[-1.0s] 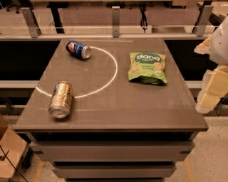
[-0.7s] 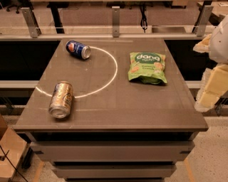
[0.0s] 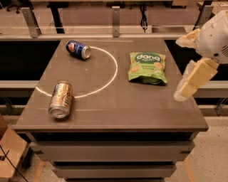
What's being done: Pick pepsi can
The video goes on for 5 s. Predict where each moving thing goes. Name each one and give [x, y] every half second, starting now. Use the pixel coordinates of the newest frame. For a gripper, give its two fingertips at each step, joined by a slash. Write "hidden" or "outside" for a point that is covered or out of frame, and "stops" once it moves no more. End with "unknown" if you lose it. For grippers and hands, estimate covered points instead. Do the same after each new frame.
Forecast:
robot gripper: [177, 98]/[176, 42] [164, 93]/[164, 40] [149, 89]/[153, 40] [129, 84]/[136, 42] [113, 78]/[122, 42] [108, 76]/[118, 42] [102, 74]/[116, 42] [94, 71]/[113, 42] [86, 67]/[107, 40] [80, 62]/[102, 38] [76, 63]/[98, 39]

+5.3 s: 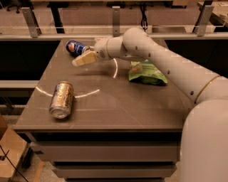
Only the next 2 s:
blue pepsi can: [78, 50] [78, 50] [78, 50] [76, 47] [75, 41]
robot gripper: [74, 63]/[95, 39] [71, 63]/[91, 40] [69, 61]/[86, 43] [71, 55]/[82, 44] [72, 48]/[84, 38]

